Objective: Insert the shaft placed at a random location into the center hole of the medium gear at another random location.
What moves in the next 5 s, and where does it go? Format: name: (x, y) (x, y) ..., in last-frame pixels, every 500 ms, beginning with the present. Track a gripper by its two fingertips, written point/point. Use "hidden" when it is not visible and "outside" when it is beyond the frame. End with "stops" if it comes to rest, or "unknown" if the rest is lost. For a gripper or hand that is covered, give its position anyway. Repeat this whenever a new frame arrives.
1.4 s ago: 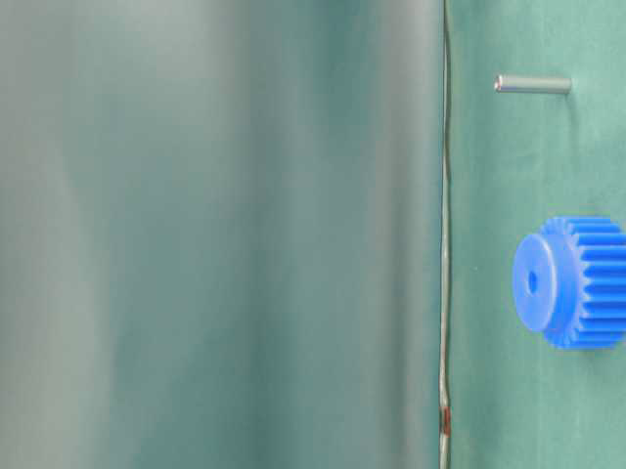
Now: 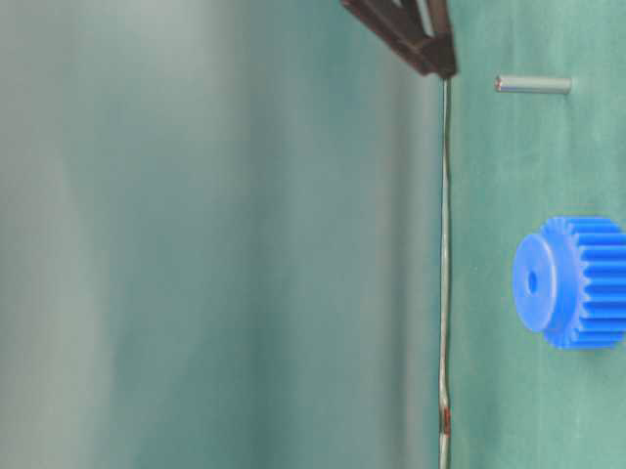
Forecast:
silver metal shaft: (533, 85) (533, 85) (533, 85) (526, 87) (454, 92) (444, 150) (456, 222) (467, 293) (475, 290) (483, 286) (486, 284)
black robot gripper: (450, 76)/(428, 72) (476, 84)/(462, 80) (503, 91)/(495, 88) (501, 95)/(495, 92) (429, 101)/(424, 98) (417, 160)/(413, 156) (425, 232)/(422, 228) (434, 305)/(430, 299) (442, 302)/(438, 296) (451, 298)/(446, 292) (454, 297)/(450, 292)

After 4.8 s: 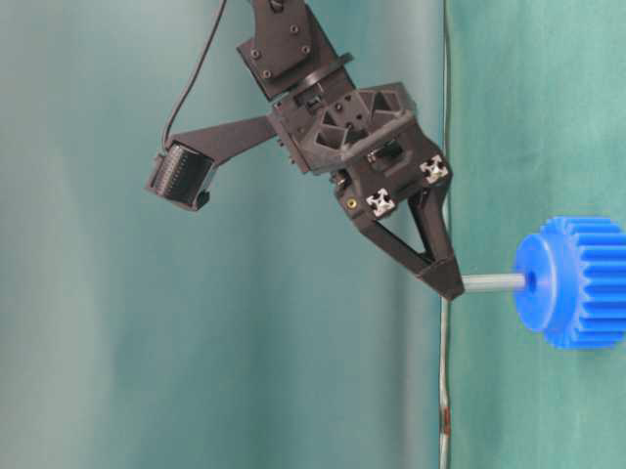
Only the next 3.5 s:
silver metal shaft: (487, 283) (494, 285) (524, 284) (550, 282) hidden hidden (559, 282) (559, 282)
black robot gripper: (456, 296)/(451, 290) (463, 298)/(458, 293) (494, 297)/(489, 292) (525, 297)/(513, 288) (535, 300)/(511, 285) (546, 304)/(508, 282) (489, 308)/(457, 285) (351, 294)/(340, 272)

